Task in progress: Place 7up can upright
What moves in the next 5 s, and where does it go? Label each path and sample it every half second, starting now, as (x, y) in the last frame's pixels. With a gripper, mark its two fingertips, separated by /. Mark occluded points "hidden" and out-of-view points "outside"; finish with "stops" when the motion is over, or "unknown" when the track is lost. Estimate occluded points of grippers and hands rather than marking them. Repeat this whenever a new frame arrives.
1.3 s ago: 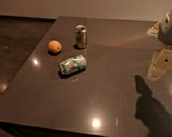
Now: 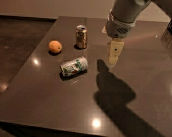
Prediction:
white and green 7up can: (74, 67) (74, 67) (74, 67) (73, 66) (73, 66) (73, 66) (73, 65) (79, 57) (85, 53) (90, 51) (96, 49)
robot gripper: (111, 66)/(104, 31) (98, 69)/(87, 37) (85, 71)/(70, 43) (82, 76)/(68, 51) (80, 80)/(66, 57) (76, 78)/(68, 60) (73, 75)/(69, 61) (78, 66)/(77, 53) (81, 61)/(82, 48) (85, 57)/(86, 44) (88, 53)/(91, 41)

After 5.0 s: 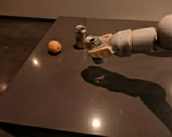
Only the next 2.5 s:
white and green 7up can: (96, 49) (95, 52) (94, 54) (93, 57) (92, 59) (91, 60)
robot gripper: (88, 53)/(91, 41) (87, 55)/(91, 44) (86, 57)/(91, 46) (85, 58)/(91, 49) (84, 60)/(90, 51) (83, 63)/(89, 52)

